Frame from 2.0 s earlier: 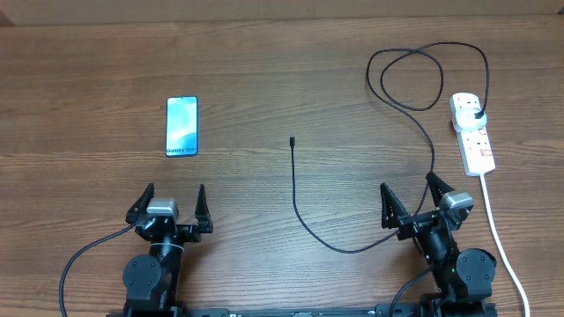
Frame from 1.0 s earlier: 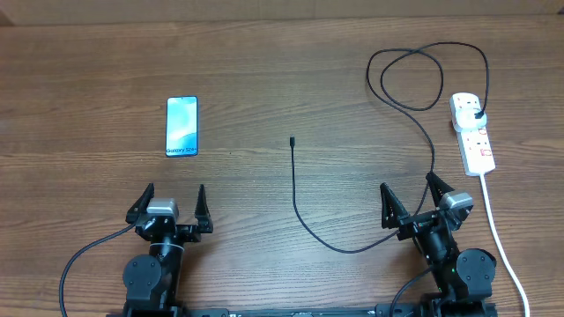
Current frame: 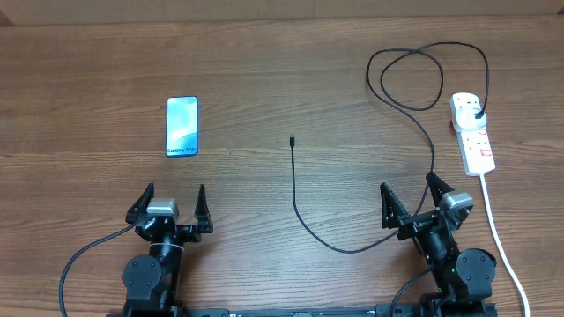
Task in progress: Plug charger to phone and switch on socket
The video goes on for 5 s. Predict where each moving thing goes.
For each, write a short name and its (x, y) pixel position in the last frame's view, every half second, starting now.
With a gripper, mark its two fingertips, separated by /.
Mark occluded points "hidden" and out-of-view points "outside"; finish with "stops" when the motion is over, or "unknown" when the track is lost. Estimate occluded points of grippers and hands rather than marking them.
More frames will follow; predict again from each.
robot's left gripper: (153, 186)/(200, 186) (153, 186)/(200, 186) (153, 186)/(200, 186) (151, 172)/(202, 178) (129, 158)/(186, 161) (147, 112)/(197, 118) (192, 124)/(233, 123) (148, 117)/(198, 110) (159, 117)/(203, 110) (161, 108)/(205, 97) (160, 89)/(202, 79)

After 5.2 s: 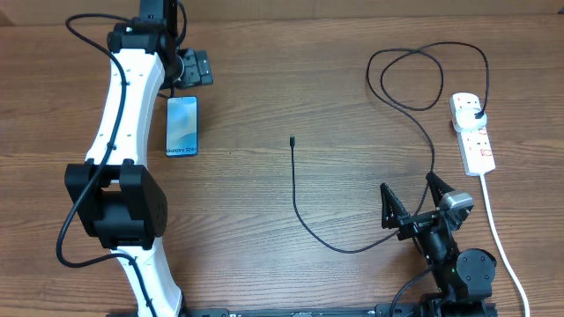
robot's left gripper: (160, 88)/(202, 78) (162, 107)/(204, 101) (158, 111)/(197, 102) (169, 128)/(207, 122) (167, 126)/(205, 123) (167, 123)/(205, 121) (165, 123)/(203, 121) (167, 128)/(204, 124) stops

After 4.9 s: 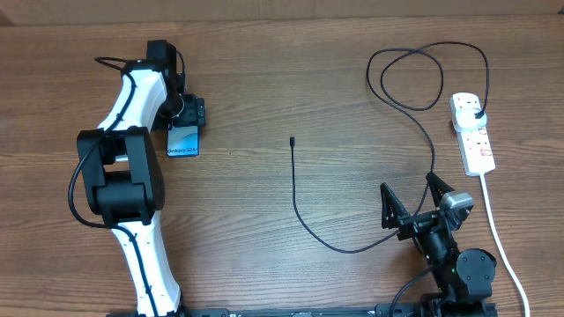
blue-screen smartphone: (183, 127) (183, 133) (183, 127) (206, 129) (242, 109) (251, 88) (251, 80) stops
robot's left gripper: (168, 128)/(201, 125) (170, 135)/(200, 131) (171, 130)/(200, 125) (197, 133)/(223, 121) (238, 115)/(250, 91) (248, 98)/(251, 68) (251, 90)/(249, 55) stops
robot's right gripper: (385, 184)/(427, 173) (385, 184)/(427, 173) (385, 184)/(427, 173) (385, 184)/(427, 173) (385, 184)/(427, 173) (385, 184)/(427, 173) (385, 184)/(427, 173) (385, 184)/(427, 173) (385, 184)/(427, 173) (385, 185)/(427, 164) (396, 167)/(444, 153)

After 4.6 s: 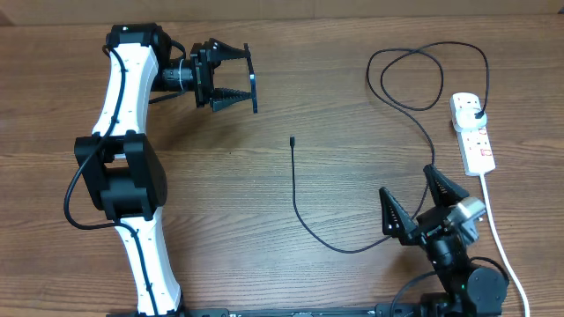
robot's right gripper: (384, 186)/(425, 165) (392, 154)/(439, 141) (355, 144)/(385, 149) (369, 152)/(403, 169) (339, 151)/(365, 158) (336, 145)/(378, 145) (289, 132)/(335, 120) (258, 123)/(305, 106) (244, 110)/(290, 94) (245, 99)/(282, 86) (244, 100)/(276, 91)

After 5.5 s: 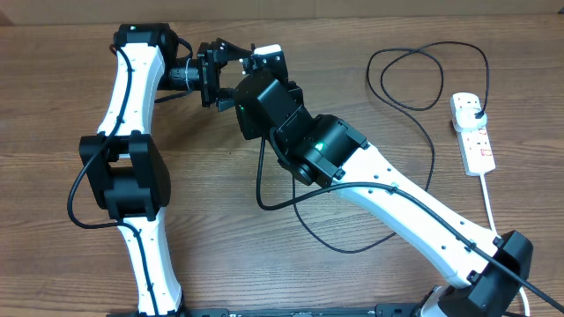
robot's left gripper: (257, 91)/(256, 56) (257, 91)/(256, 56) (257, 91)/(256, 56) (257, 91)/(256, 56) (257, 90)/(256, 56) (257, 90)/(255, 55) (256, 89)/(254, 54) (257, 87)/(255, 51) (257, 80)/(255, 55) (257, 75)/(255, 60) (257, 74)/(256, 62)
robot's right gripper: (247, 97)/(275, 90) (245, 94)/(270, 87) (246, 94)/(266, 88) (250, 93)/(263, 89) (254, 92)/(264, 89) (259, 89)/(263, 88) (264, 88)/(264, 88) (268, 84)/(268, 84) stops

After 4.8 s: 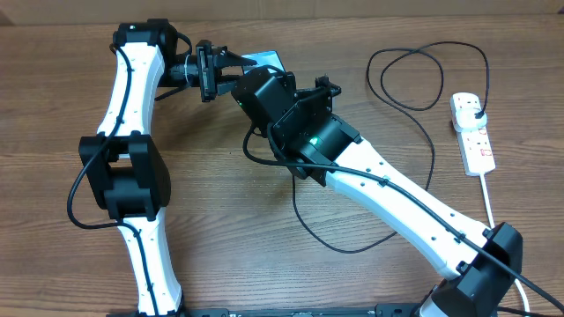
blue-screen smartphone: (268, 81) (269, 81) (269, 82) (269, 83) (267, 84) (257, 63) (229, 81) (222, 88) stops
robot's left gripper: (256, 75)/(256, 61) (263, 76)/(262, 64) (264, 75)/(264, 64) (264, 72)/(264, 67) (264, 71)/(264, 69) (255, 62)/(255, 61) (224, 89)/(224, 89) (217, 91)/(218, 91) stops
robot's right gripper: (272, 85)/(272, 85) (271, 86)/(271, 86) (273, 85)/(273, 85) (274, 85)/(274, 85) (276, 71)/(278, 97) (289, 58)/(329, 82) (284, 108)/(321, 111) (286, 137)/(324, 135) (284, 131)/(310, 130) (285, 146)/(299, 144) (292, 151)/(300, 150)

